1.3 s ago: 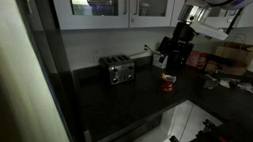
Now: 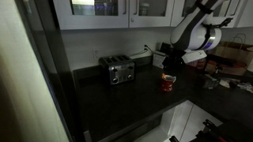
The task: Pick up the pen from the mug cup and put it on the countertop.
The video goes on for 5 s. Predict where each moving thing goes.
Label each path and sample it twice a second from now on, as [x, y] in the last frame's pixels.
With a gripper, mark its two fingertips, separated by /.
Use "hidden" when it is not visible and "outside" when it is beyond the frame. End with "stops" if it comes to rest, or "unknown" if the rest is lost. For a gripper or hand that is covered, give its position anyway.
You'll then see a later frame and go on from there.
orange pen: [166, 80] [166, 80] [166, 80] [166, 80] [166, 80] [166, 80] [166, 80] [166, 80] [166, 81] [165, 76] [163, 73]
gripper: [175, 65]/[165, 69] [172, 68]/[163, 71] [174, 71]/[165, 74] [176, 73]/[168, 77] [173, 73]/[165, 76] [170, 75]/[166, 77] [170, 76]/[165, 77] [168, 76]/[164, 78] [166, 80]/[164, 81] [167, 77]/[166, 78] [165, 72]/[163, 73]

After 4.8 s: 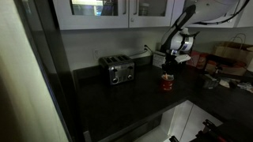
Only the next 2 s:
orange pen: [165, 73] [159, 72] [151, 83] [151, 91] [149, 92]
gripper: [166, 73]/[164, 74] [160, 71]/[159, 72] [152, 84]/[151, 85] [151, 89]/[150, 90] [150, 84]/[146, 87]

